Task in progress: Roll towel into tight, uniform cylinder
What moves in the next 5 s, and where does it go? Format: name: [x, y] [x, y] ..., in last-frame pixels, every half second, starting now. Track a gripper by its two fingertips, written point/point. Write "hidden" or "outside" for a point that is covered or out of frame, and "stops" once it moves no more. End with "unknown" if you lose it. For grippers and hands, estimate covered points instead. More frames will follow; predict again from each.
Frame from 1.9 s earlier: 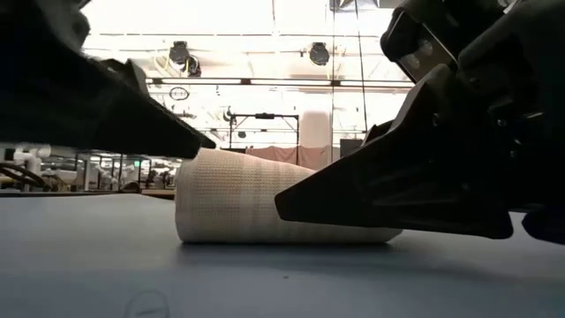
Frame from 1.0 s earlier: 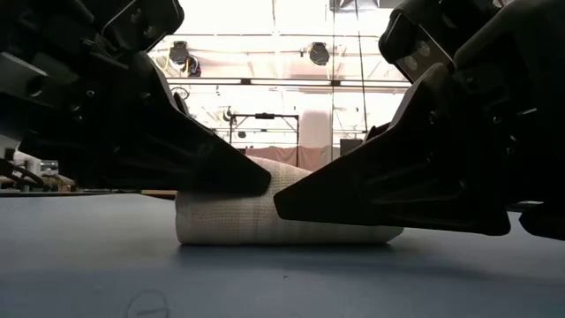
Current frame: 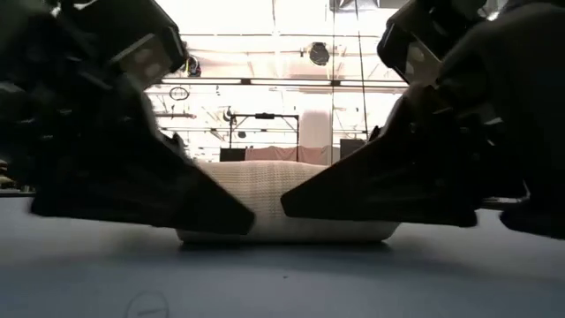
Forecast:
rolled beige striped towel: [286, 201] [272, 196] [262, 197] [264, 198] [268, 197] [274, 197] [252, 197] [231, 196] [233, 197] [250, 197] [275, 197]
robot's left gripper: [231, 227]/[225, 234] [205, 134]/[190, 138] [212, 161]/[186, 187] [201, 215]/[191, 229] [197, 233]/[191, 238] [188, 261]/[182, 266] [162, 226]/[137, 235] [177, 133]/[142, 151] [190, 165]/[161, 189] [198, 208]/[192, 214] [221, 235]/[215, 241]
robot's right gripper: [282, 229]/[294, 219] [281, 234]/[291, 232] [265, 243]/[277, 250] [258, 226]/[272, 236] [336, 190]/[321, 146] [291, 207]/[293, 192] [284, 220]/[288, 220] [258, 235]/[264, 244] [255, 235]/[262, 245] [285, 225]/[289, 217] [354, 171]/[330, 138]

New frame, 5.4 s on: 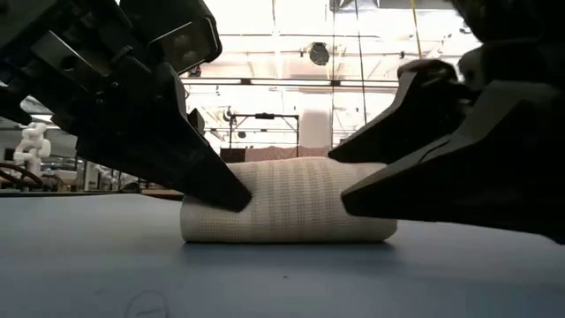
rolled beige striped towel: [289, 201] [286, 203] [269, 199] [263, 199] [265, 200] [285, 199] [314, 199] [318, 201] [318, 201] [304, 200] [295, 199]
robot's left gripper: [223, 243]/[218, 247] [223, 242]/[217, 246] [220, 108]/[205, 100] [211, 149]/[194, 177] [225, 196]/[211, 223] [222, 224]/[214, 233] [243, 250]/[238, 250] [236, 253]/[230, 252] [242, 246]/[236, 244] [240, 142]/[228, 138] [247, 165]/[240, 180]
robot's right gripper: [330, 211]/[323, 172] [308, 233]/[313, 209] [308, 249]/[314, 236] [295, 247]/[305, 242] [294, 246]/[306, 244] [331, 210]/[329, 186] [344, 197]/[337, 167] [328, 217]/[333, 198] [325, 240]/[330, 228] [320, 247]/[327, 239] [313, 246]/[320, 239]

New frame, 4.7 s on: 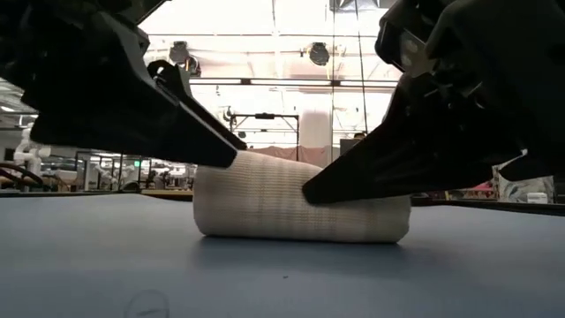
rolled beige striped towel: [298, 199] [293, 200] [305, 199] [314, 199] [315, 199] [307, 198] [280, 194] [272, 196] [272, 197] [273, 197] [280, 197]
robot's left gripper: [240, 144]/[227, 149] [251, 169]/[245, 184] [258, 215]/[255, 217] [254, 241]/[255, 237] [250, 248]/[252, 242] [239, 229]/[239, 219] [239, 141]/[221, 134] [222, 148]/[200, 153] [233, 183]/[226, 195] [228, 201]/[218, 219] [228, 219]/[224, 227]
robot's right gripper: [316, 248]/[323, 240] [311, 246]/[318, 241] [320, 221]/[322, 214] [385, 194]/[371, 166] [351, 224]/[348, 210] [347, 231]/[346, 227] [335, 249]/[336, 249] [328, 249]/[330, 253] stops

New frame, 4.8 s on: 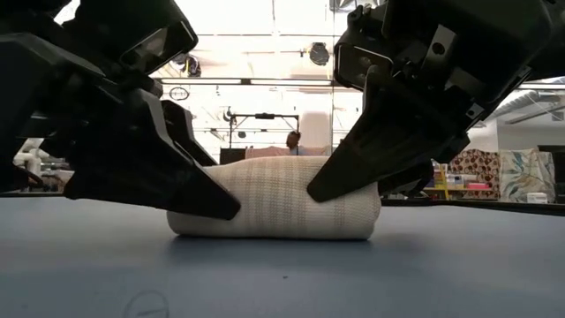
rolled beige striped towel: [274, 198] [290, 195] [294, 194] [297, 195] [294, 196] [279, 195] [260, 195] [259, 196] [279, 194] [296, 194] [302, 196]
robot's left gripper: [232, 205]/[224, 222] [227, 237]/[221, 245] [224, 242]/[222, 240] [233, 248]/[231, 240] [238, 243]/[238, 235] [249, 121]/[243, 110] [243, 138]/[229, 151] [234, 175]/[224, 193] [245, 211]/[236, 219] [256, 222]/[248, 222] [258, 226]/[253, 222]
robot's right gripper: [328, 249]/[330, 253] [347, 210]/[340, 212] [374, 173]/[357, 141] [332, 211]/[328, 176] [327, 229]/[328, 213] [318, 247]/[324, 240] [294, 250]/[304, 253] [292, 230]/[301, 237] [333, 164]/[329, 164] [353, 170]/[346, 146] [326, 208]/[327, 188]

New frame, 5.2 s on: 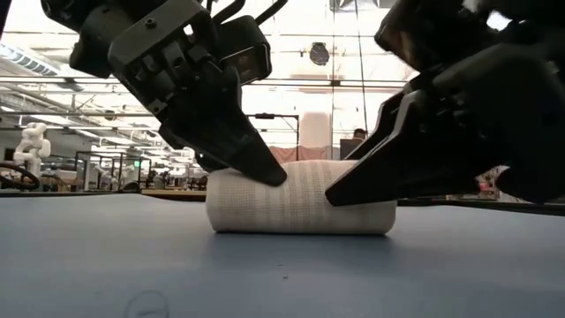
rolled beige striped towel: [302, 197] [290, 195] [283, 196] [279, 197] [290, 196] [307, 193] [309, 193] [307, 193] [305, 193] [301, 193] [299, 194]
robot's left gripper: [261, 221]/[257, 216] [263, 104]/[263, 97] [233, 149]/[213, 166] [246, 169]/[231, 197] [250, 210]/[240, 219] [251, 224]/[246, 219] [257, 222]/[256, 212] [267, 216]/[267, 205] [275, 125]/[272, 118] [272, 134]/[261, 153] [265, 183]/[259, 190]
robot's right gripper: [325, 210]/[328, 194] [326, 237]/[331, 232] [317, 243]/[325, 244] [316, 245]/[324, 247] [324, 237]/[327, 233] [384, 178]/[360, 144] [351, 195]/[343, 169] [352, 219]/[348, 204] [355, 235]/[354, 225] [349, 240]/[346, 231] [344, 239]/[342, 229]

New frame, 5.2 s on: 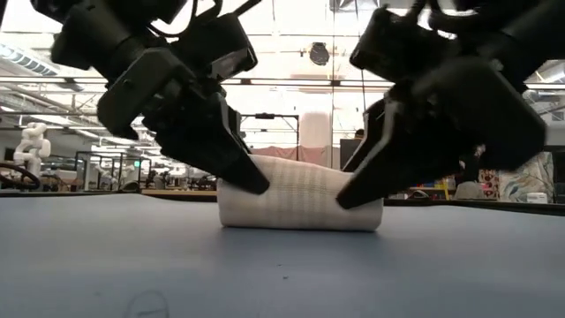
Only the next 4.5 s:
rolled beige striped towel: [299, 194] [306, 194] [305, 194] [293, 192] [288, 192] [288, 193] [304, 191] [308, 189] stops
robot's left gripper: [260, 196]/[255, 199] [255, 216]/[252, 213] [257, 217]/[255, 212] [267, 166]/[268, 160] [256, 137]/[245, 144] [258, 182]/[251, 198] [261, 212]/[257, 213] [262, 215]/[260, 209] [263, 214]/[261, 207] [271, 204]/[271, 197]
robot's right gripper: [343, 225]/[339, 211] [349, 199]/[340, 167] [327, 217]/[323, 201] [324, 229]/[324, 224] [322, 231]/[321, 229] [322, 231]/[322, 230] [333, 204]/[325, 189] [338, 200]/[329, 166] [326, 204]/[324, 173] [334, 232]/[332, 213]

